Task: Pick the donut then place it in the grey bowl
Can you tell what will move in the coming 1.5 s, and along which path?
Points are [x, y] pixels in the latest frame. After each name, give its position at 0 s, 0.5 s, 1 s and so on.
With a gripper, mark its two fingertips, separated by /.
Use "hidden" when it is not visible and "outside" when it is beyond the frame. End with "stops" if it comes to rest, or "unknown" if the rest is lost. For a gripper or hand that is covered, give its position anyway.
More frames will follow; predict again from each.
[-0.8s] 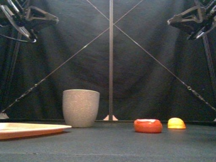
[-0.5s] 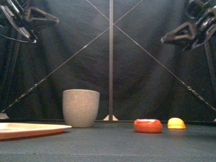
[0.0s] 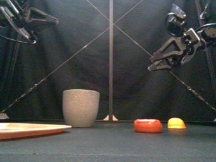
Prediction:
left gripper: [58, 21]/[57, 24] [58, 23]/[57, 25] [58, 25]/[57, 27] [58, 26]/[57, 28]
right gripper: [151, 59]/[148, 69] [145, 77]/[143, 86] [144, 101]/[143, 107] [144, 121]/[143, 124]

